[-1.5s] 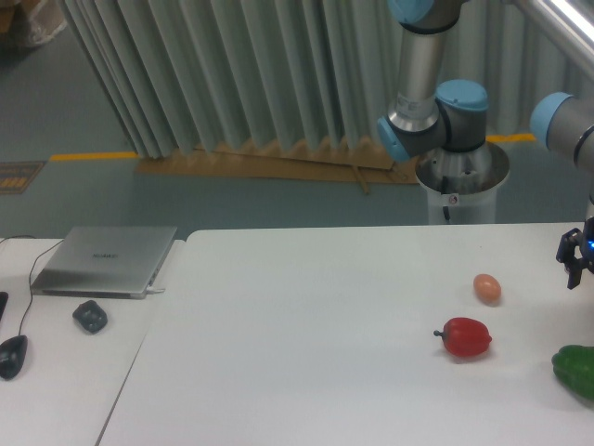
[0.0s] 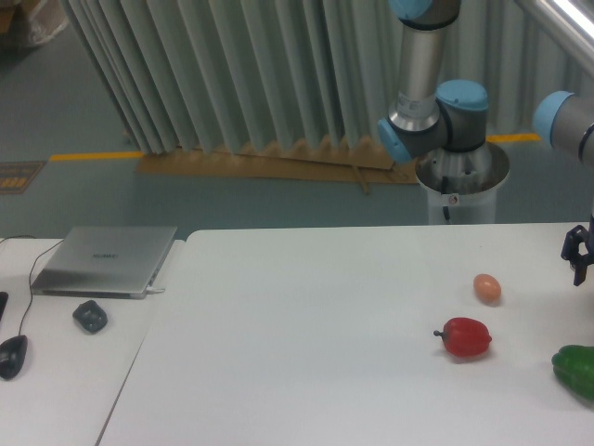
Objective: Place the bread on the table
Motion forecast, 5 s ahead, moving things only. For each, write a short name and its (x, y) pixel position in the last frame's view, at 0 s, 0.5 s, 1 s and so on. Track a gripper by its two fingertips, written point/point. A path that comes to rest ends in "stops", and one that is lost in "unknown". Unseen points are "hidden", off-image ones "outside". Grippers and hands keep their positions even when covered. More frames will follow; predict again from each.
gripper: outside/(582, 286) outside outside outside outside outside outside outside outside outside (572, 314)/(567, 309)

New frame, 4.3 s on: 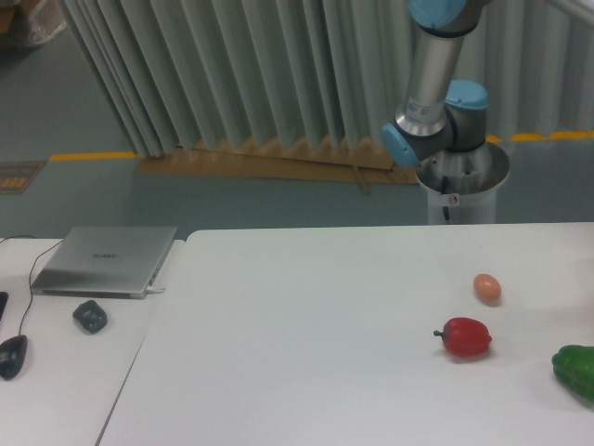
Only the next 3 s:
golden bread piece: hidden (564, 303) (541, 312) (535, 301) (532, 298) (530, 300) (542, 308)
gripper: outside (579, 307)/(574, 302) (560, 314)/(554, 308) (577, 329)/(540, 289) (576, 329)/(539, 289) (570, 330)/(534, 291) (570, 328)/(533, 290)

